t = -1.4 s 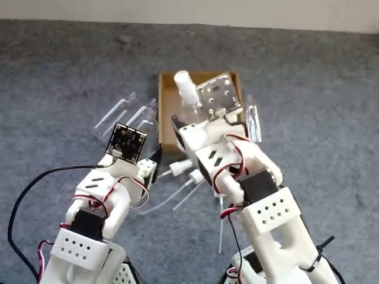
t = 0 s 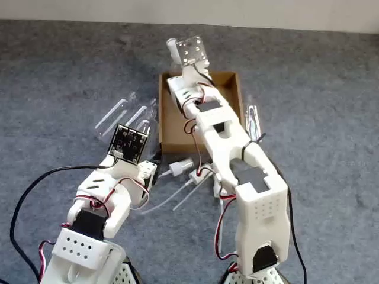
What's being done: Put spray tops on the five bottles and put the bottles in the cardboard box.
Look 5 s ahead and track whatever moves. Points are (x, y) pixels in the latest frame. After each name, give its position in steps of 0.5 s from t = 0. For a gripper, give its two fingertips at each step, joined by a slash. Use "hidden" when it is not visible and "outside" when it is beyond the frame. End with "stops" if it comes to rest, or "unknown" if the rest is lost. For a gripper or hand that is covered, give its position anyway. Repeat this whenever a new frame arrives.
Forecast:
clear bottle with white spray top: (179, 69) (180, 69) (182, 69) (182, 70) (180, 75) hidden hidden (180, 77) stops
right gripper: (170, 79)/(194, 72) (170, 79)/(194, 72) (170, 78)/(195, 72) (169, 79)/(194, 72) (168, 84)/(192, 77) (168, 85)/(197, 76) (168, 85)/(205, 69) (166, 56)/(208, 53) (171, 43)/(216, 37) (220, 84)/(259, 80) (246, 116)/(278, 114)

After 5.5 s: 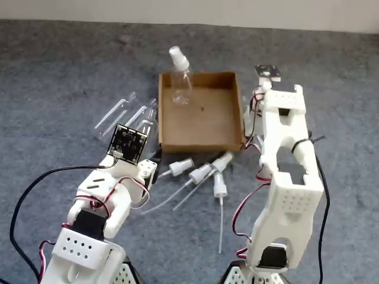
clear plastic bottle: (253, 123) (284, 132) (282, 160) (280, 183) hidden hidden hidden hidden hidden hidden hidden
left gripper: (150, 143)/(161, 147) (150, 143)/(161, 147) (150, 145)/(160, 149) (149, 146)/(159, 150) (149, 146)/(159, 150) (147, 146)/(157, 150) (143, 145)/(153, 149) (140, 145)/(150, 149) (129, 147)/(139, 150) (117, 148)/(128, 152) (147, 162)/(159, 174)
right gripper: (246, 130)/(269, 127) (280, 152)/(302, 142) (281, 182)/(303, 169) (281, 205)/(303, 189) (274, 195)/(298, 184) (282, 187)/(307, 180) (301, 183)/(327, 181) (308, 167)/(337, 172) (297, 170)/(325, 172) (286, 173)/(313, 172) (271, 188)/(297, 180)

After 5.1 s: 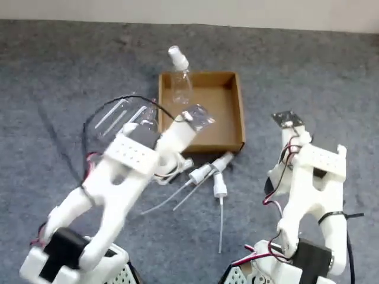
white spray top with tube: (165, 174) (165, 174) (165, 174) (136, 152) (108, 129) (93, 119) (94, 119) (120, 126) (146, 133) (151, 133) (159, 135)
left gripper: (158, 167)/(171, 182) (169, 159)/(181, 173) (174, 163)/(180, 174) (134, 139)/(146, 142) (93, 114)/(113, 109) (72, 107)/(93, 98) (71, 112)/(90, 101) (100, 116)/(121, 109) (130, 121)/(151, 118) (135, 121)/(157, 120) (136, 122)/(163, 123)
right gripper: (267, 192)/(294, 183) (268, 189)/(294, 180) (268, 189)/(294, 180) (231, 174)/(257, 164) (194, 159)/(220, 147) (166, 165)/(191, 151) (149, 178)/(172, 161) (149, 170)/(170, 148) (149, 162)/(168, 134) (152, 160)/(171, 133) (156, 159)/(174, 132)

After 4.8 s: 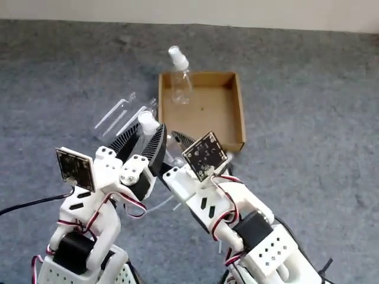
clear plastic bottle: (178, 156) (178, 157) (177, 159) (176, 162) (177, 159) (185, 133) (189, 107) (188, 113) (193, 121) (214, 87) (221, 80)
white spray top with tube: (158, 136) (160, 134) (158, 137) (155, 139) (156, 135) (170, 107) (180, 80) (175, 84) (178, 92) (209, 63) (219, 59)
left gripper: (140, 122)/(163, 123) (130, 121)/(162, 122) (132, 120)/(163, 122) (134, 119)/(164, 121) (136, 120)/(165, 122) (136, 125)/(166, 129) (142, 130)/(173, 138) (154, 130)/(188, 153) (158, 130)/(192, 162) (153, 131)/(189, 150) (150, 131)/(188, 146)
right gripper: (155, 159)/(172, 131) (158, 159)/(178, 132) (156, 161)/(176, 135) (154, 164)/(173, 138) (154, 160)/(175, 136) (163, 129)/(189, 115) (168, 100)/(200, 93) (162, 107)/(198, 97) (164, 114)/(202, 104) (195, 78)/(227, 74) (207, 71)/(234, 71)

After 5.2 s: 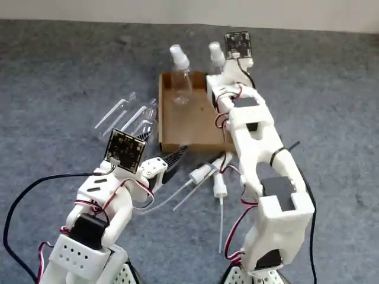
white spray top with tube: (218, 64) (217, 64) (220, 64) (222, 64) (225, 67) (225, 68) (224, 70) stops
left gripper: (150, 131)/(188, 146) (150, 131)/(188, 146) (150, 131)/(188, 146) (150, 131)/(188, 146) (150, 131)/(188, 146) (150, 131)/(188, 146) (150, 131)/(188, 146) (149, 131)/(187, 145) (141, 131)/(181, 142) (94, 139)/(129, 143) (86, 143)/(120, 146)
right gripper: (207, 76)/(233, 76) (206, 76)/(232, 76) (207, 76)/(234, 77) (207, 77)/(235, 77) (208, 80)/(236, 80) (208, 81)/(237, 80) (208, 79)/(241, 78) (213, 67)/(252, 68) (226, 83)/(270, 80) (226, 137)/(265, 130) (222, 165)/(258, 155)

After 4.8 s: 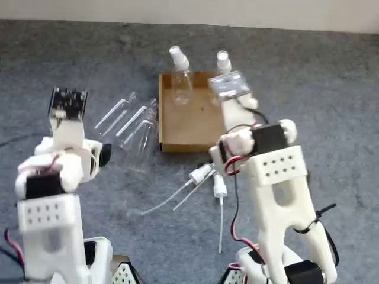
clear plastic bottle: (143, 143) (143, 143) (143, 143) (138, 142) (137, 143) (137, 144) (136, 147) (133, 150) (130, 152) (126, 154) (194, 148)
clear plastic bottle: (135, 123) (135, 123) (135, 123) hidden hidden hidden hidden (129, 118) stops
clear plastic bottle: (115, 117) (115, 117) (115, 117) (109, 113) stops
left gripper: (76, 145)/(110, 145) (101, 139)/(135, 147) (123, 136)/(157, 150) (123, 134)/(150, 145) (123, 134)/(148, 145) (123, 140)/(148, 155) (121, 145)/(139, 158) (113, 139)/(136, 150) (113, 151)/(136, 164) (114, 163)/(136, 179) (172, 163)/(192, 179)
right gripper: (214, 153)/(252, 143) (234, 183)/(267, 174) (249, 208)/(279, 199) (252, 208)/(282, 200) (262, 208)/(292, 202) (270, 207)/(301, 204) (272, 207)/(303, 204) (278, 209)/(309, 208) (278, 209)/(309, 208) (278, 209)/(309, 208) (314, 180)/(345, 183)

